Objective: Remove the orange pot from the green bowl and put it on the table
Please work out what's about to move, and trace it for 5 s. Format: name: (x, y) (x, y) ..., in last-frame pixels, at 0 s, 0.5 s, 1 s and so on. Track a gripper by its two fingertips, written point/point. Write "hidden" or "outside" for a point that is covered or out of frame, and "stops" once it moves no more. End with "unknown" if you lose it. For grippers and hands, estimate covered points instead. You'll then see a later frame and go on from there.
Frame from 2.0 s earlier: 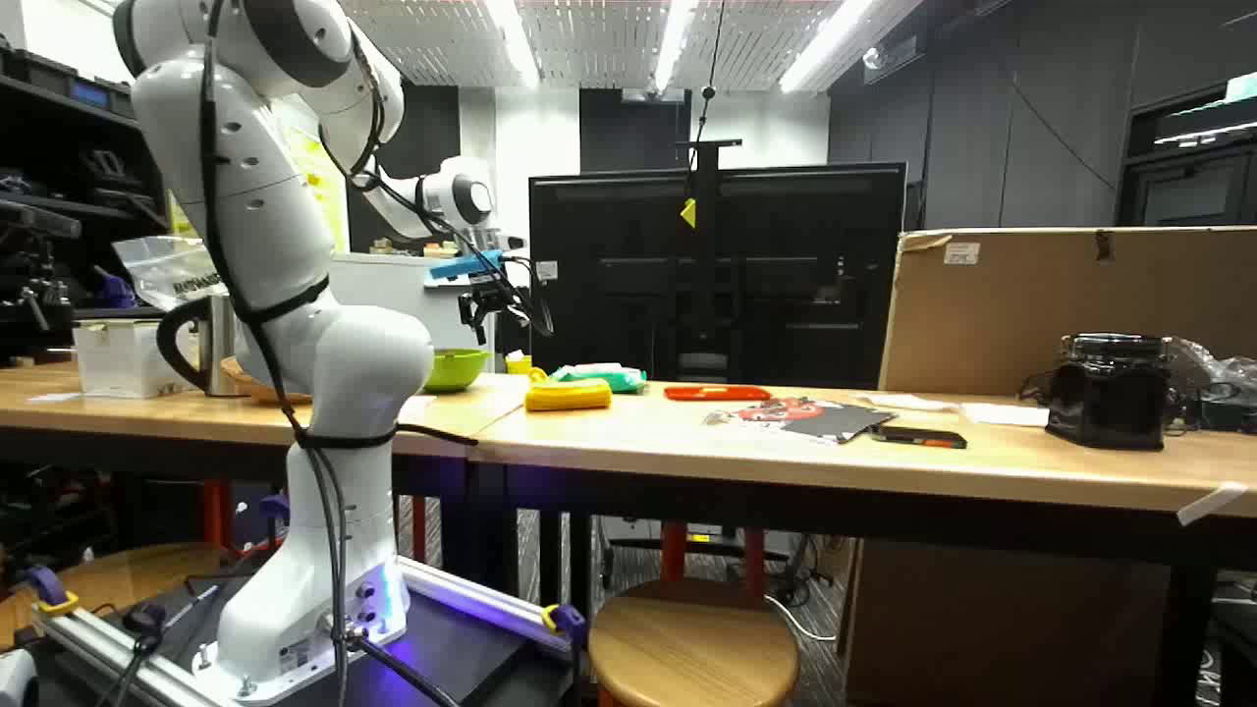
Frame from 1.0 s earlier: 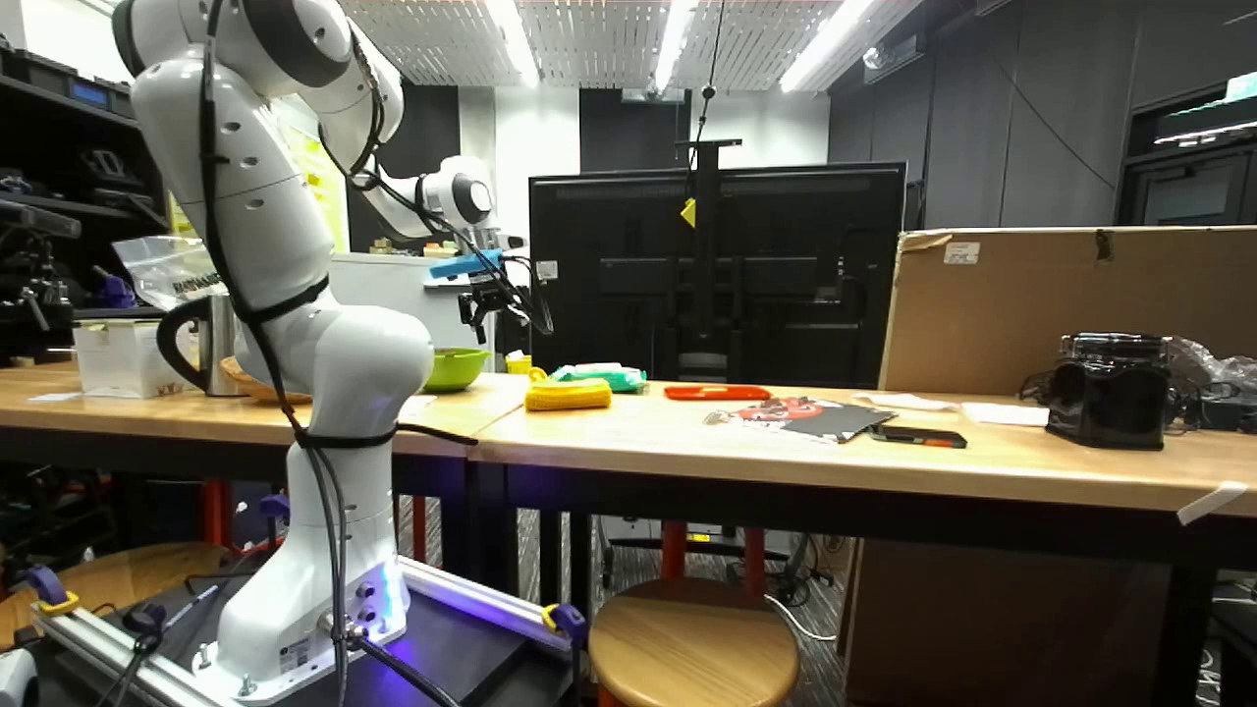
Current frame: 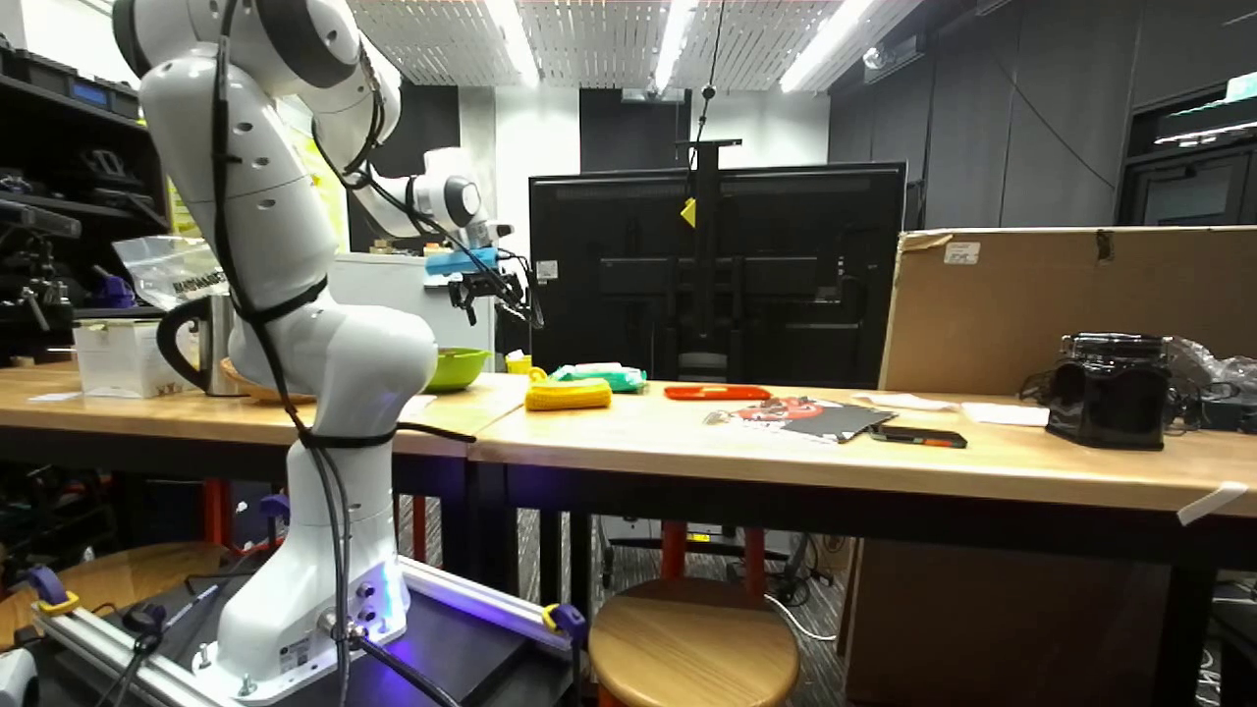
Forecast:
black robot gripper: (473, 326)/(526, 320) (439, 322)/(486, 324) (426, 327)/(469, 331) (424, 330)/(468, 335) (423, 332)/(466, 338) (421, 334)/(464, 340) (421, 335)/(464, 341) (426, 340)/(467, 346) (426, 346)/(465, 352) stops

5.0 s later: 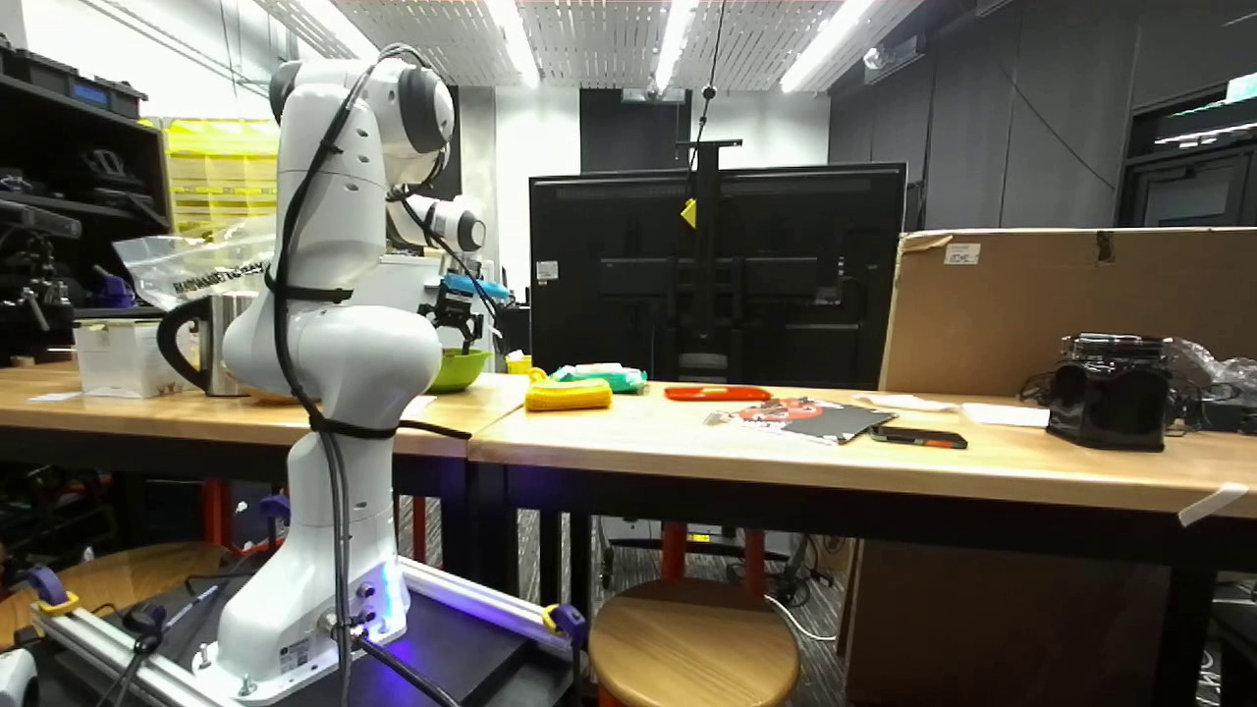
black robot gripper: (428, 352)/(465, 357) (428, 353)/(465, 359) (430, 355)/(465, 361) (432, 351)/(457, 357) (440, 353)/(446, 355) (442, 355)/(448, 357) (444, 355)/(452, 357) (451, 340)/(458, 341) (458, 323)/(464, 323) (463, 310)/(469, 310) (468, 324)/(476, 324)

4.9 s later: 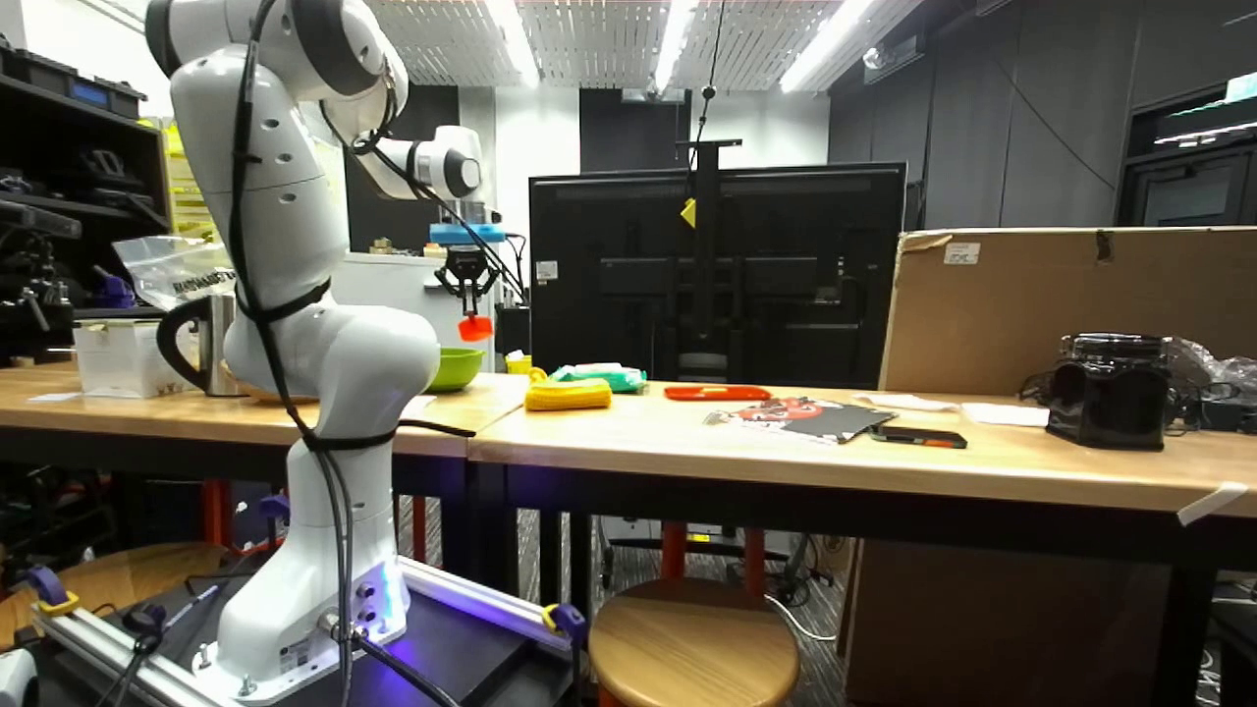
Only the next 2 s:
small orange pot: (475, 328) (483, 348) (487, 367) (491, 385) (489, 385)
black robot gripper: (467, 318)/(475, 318) (471, 338)/(479, 338) (475, 358)/(484, 358) (479, 376)/(490, 376) (470, 363)/(506, 363)

